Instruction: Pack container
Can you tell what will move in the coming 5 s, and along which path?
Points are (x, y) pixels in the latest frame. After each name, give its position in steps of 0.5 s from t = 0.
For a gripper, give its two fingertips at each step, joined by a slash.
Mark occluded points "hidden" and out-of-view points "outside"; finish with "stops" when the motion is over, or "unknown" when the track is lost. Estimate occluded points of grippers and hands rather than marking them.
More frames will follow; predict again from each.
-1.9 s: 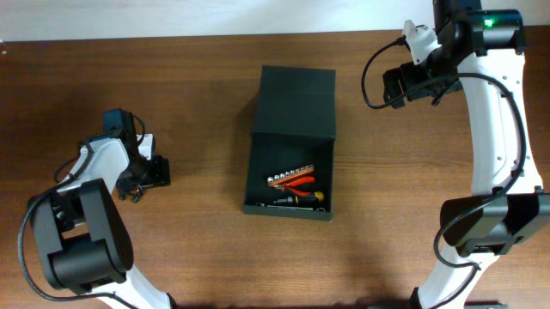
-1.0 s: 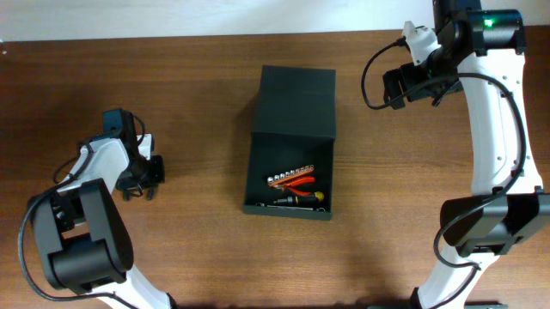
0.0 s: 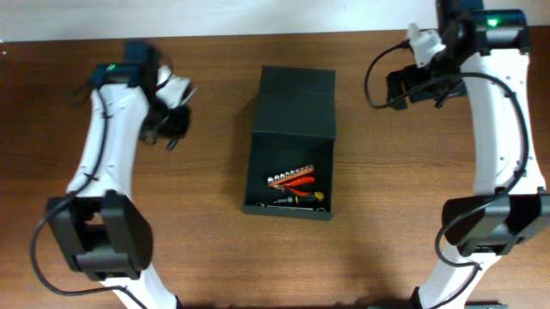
orange and black needle-nose pliers: (167, 104) (264, 114) (291, 150) (289, 168) stops
robot's left gripper: (177, 137)/(180, 138) (259, 135)/(261, 138) (275, 157)/(276, 160) (275, 179)/(277, 182) (274, 162)/(284, 183) (261, 116)/(262, 117) (240, 119)/(240, 119) (249, 125)/(249, 125) (256, 121)/(256, 121) (263, 116)/(263, 116) (264, 108)/(264, 108)
robot's right gripper: (389, 103)/(432, 93) (488, 96)/(530, 116) (494, 97)/(535, 119) (494, 98)/(535, 119) (485, 97)/(519, 113) (431, 97)/(431, 97) (376, 121)/(377, 121) (355, 128)/(355, 128) (345, 132)/(345, 132) (322, 130)/(322, 130) (320, 124)/(320, 124)

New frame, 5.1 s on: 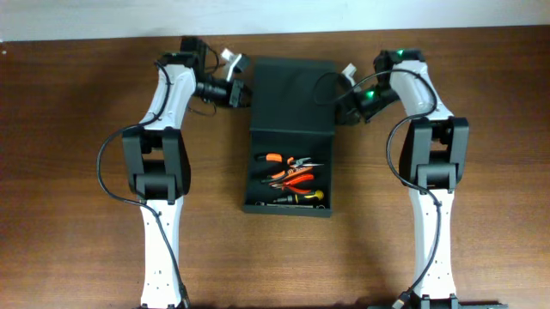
dark green box with hinged lid: (290, 137) (292, 121) (293, 127) (294, 135) (293, 159) (294, 184) stops
robot's left gripper: (263, 101)/(263, 101) (262, 87)/(262, 87) (263, 86)/(263, 86) (258, 72)/(258, 72) (270, 98)/(270, 98) (269, 99)/(269, 99) (222, 89)/(222, 89) (172, 102)/(172, 102) (127, 124)/(127, 124) (131, 126)/(133, 126) (114, 122)/(149, 126)
robot's right gripper: (323, 121)/(323, 121) (329, 100)/(329, 100) (328, 87)/(328, 87) (334, 80)/(335, 80) (324, 110)/(327, 110) (339, 110)/(341, 110) (375, 102)/(375, 102) (355, 162)/(355, 162) (319, 197)/(319, 197) (321, 195)/(321, 195) (405, 130)/(414, 130)

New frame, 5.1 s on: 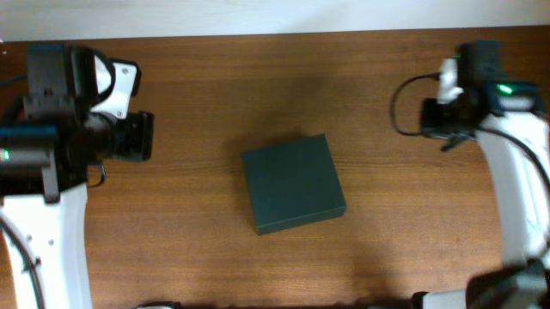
robot's left gripper: (114, 126)/(152, 131) (139, 179)/(189, 190) (135, 194)/(188, 204) (135, 194)/(188, 204) (135, 194)/(188, 204) (135, 194)/(188, 204) (135, 194)/(188, 204) (135, 194)/(188, 204) (135, 194)/(188, 204) (128, 205)/(185, 215) (136, 179)/(190, 186)
robot's right gripper: (430, 126)/(439, 127) (444, 172)/(461, 174) (424, 205)/(473, 215) (424, 205)/(473, 215) (418, 208)/(467, 215) (427, 182)/(480, 185) (404, 183)/(448, 187) stops

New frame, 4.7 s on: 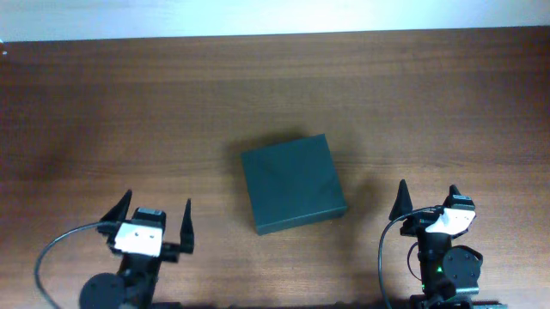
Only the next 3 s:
robot's left gripper: (132, 192)/(187, 201) (143, 181)/(195, 188) (159, 190)/(204, 195) stops

